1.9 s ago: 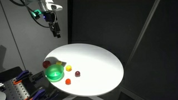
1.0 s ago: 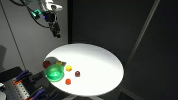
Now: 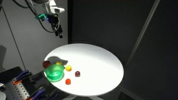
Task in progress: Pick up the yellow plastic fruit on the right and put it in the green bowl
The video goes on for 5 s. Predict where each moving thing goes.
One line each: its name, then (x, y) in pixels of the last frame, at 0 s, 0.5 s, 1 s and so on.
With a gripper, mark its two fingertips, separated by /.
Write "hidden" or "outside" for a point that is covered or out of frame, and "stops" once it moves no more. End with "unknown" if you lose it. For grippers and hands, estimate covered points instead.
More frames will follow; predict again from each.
gripper: (61, 38)/(57, 36) (65, 41)/(61, 38) (69, 42)/(65, 39) (70, 45)/(66, 42) (70, 48)/(66, 46) (69, 52)/(65, 48) (67, 53)/(64, 49) (68, 55)/(65, 50) (69, 56)/(65, 52) stops

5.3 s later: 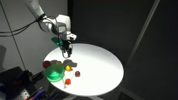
gripper: (69, 57)/(65, 53) (69, 59)/(65, 55) (69, 63)/(65, 58) (70, 63)/(66, 59) (71, 64)/(67, 60) (71, 67)/(67, 63) (71, 68)/(68, 63) (71, 68)/(68, 64) (71, 69)/(67, 65) stops

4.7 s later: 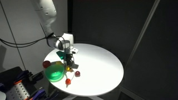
yellow plastic fruit: (68, 68) (68, 67) (69, 65) (69, 62) (67, 60) (63, 59) (59, 59) (55, 59) (52, 61) (53, 63) (53, 65)
gripper: (70, 69)/(68, 66) (70, 68)/(68, 65) (71, 65)/(68, 63) (70, 62)/(68, 60) (69, 60)/(66, 58) (65, 58)/(63, 56) (61, 59)/(58, 56) (57, 60)/(54, 57) (54, 62)/(51, 59) (55, 63)/(53, 60) (55, 65)/(53, 62)

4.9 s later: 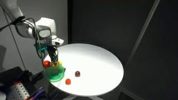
yellow plastic fruit: (53, 64) (53, 68) (53, 72) (55, 72) stops
gripper: (55, 65)/(53, 62) (55, 68)/(52, 65) (56, 69)/(52, 65) (55, 69)/(52, 64) (55, 66)/(52, 62) (54, 62)/(50, 57) (52, 59)/(48, 54) (51, 55)/(46, 51) (51, 51)/(46, 48) (50, 50)/(45, 46) (49, 49)/(45, 45)

